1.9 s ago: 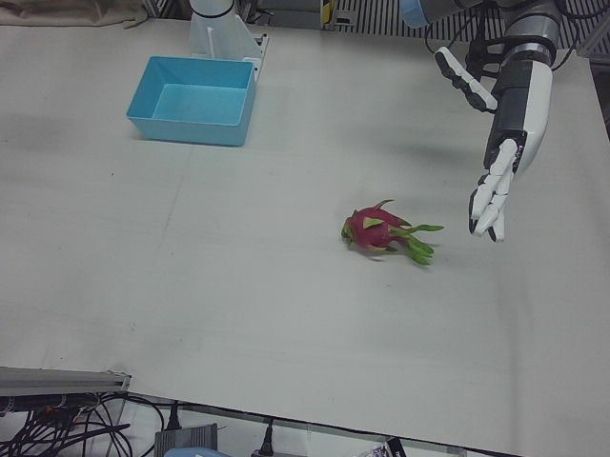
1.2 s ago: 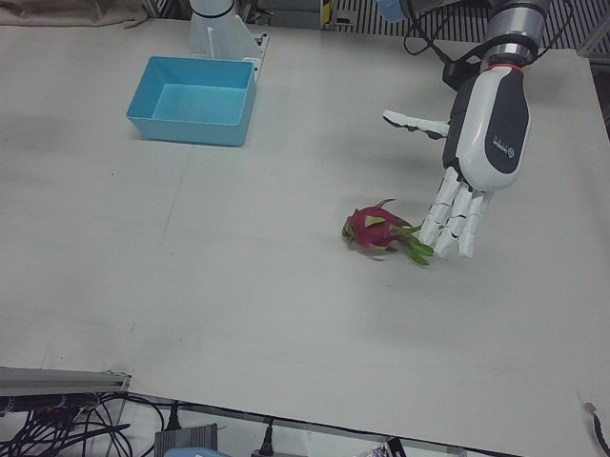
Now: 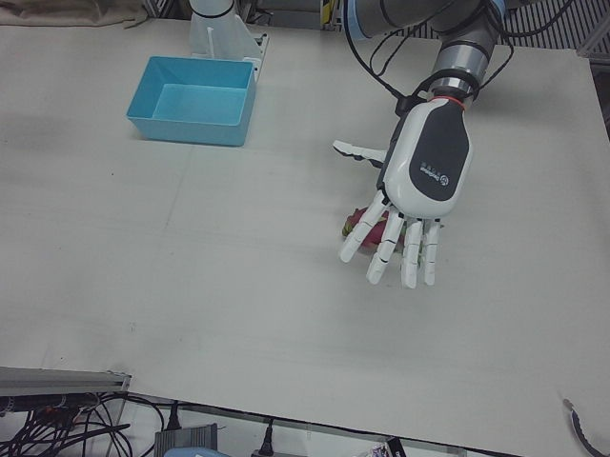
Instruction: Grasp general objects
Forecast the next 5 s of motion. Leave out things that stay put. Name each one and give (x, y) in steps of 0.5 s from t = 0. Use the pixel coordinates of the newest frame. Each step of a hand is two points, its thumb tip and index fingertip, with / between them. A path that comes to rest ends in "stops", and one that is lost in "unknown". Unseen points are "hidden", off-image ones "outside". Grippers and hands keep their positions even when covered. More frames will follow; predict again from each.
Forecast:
pink dragon fruit: (383, 231) (383, 231) (383, 231) (383, 231) (383, 231) (383, 231) (383, 231) (383, 231) (380, 230) (373, 228) (368, 226)
five-fingered robot hand: (335, 145)/(343, 259) (348, 147)/(351, 251) (361, 148)/(358, 243) (376, 157)/(373, 244) (387, 174)/(392, 257) (383, 174)/(385, 257) (378, 177)/(379, 257) (373, 179)/(373, 256) (368, 181)/(369, 258) (363, 182)/(367, 261) (358, 185)/(366, 262)

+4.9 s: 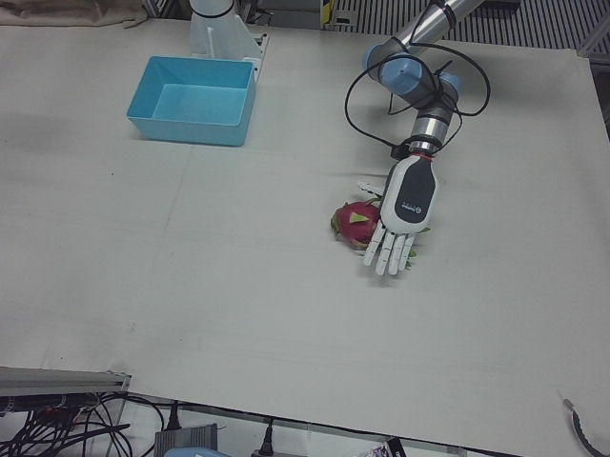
pink dragon fruit: (368, 227) (368, 225) (366, 222) (353, 216) (339, 210) (308, 183) (259, 135) (221, 93) (188, 54) (169, 46) (150, 39)
five-fingered robot hand: (358, 184)/(366, 264) (356, 191)/(367, 254) (352, 197)/(365, 245) (340, 189)/(351, 239) (327, 181)/(337, 234) (304, 149)/(303, 208) (269, 93)/(248, 160) (239, 52)/(208, 117) (212, 21)/(177, 76) (192, 13)/(159, 69) (171, 6)/(141, 63)

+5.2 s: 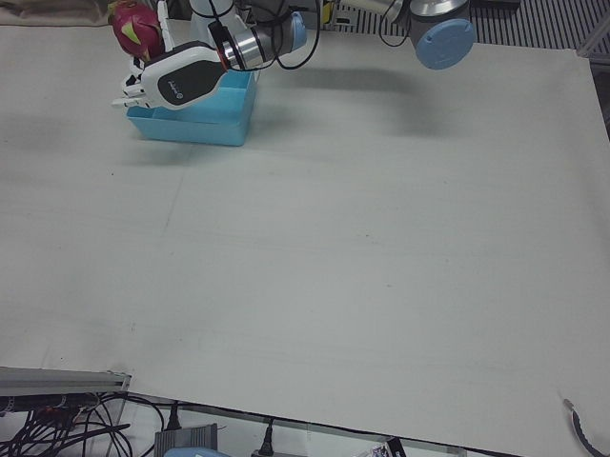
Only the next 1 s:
five-fingered robot hand: (162, 3)/(132, 60) (156, 0)/(130, 61) (154, 3)/(116, 64)

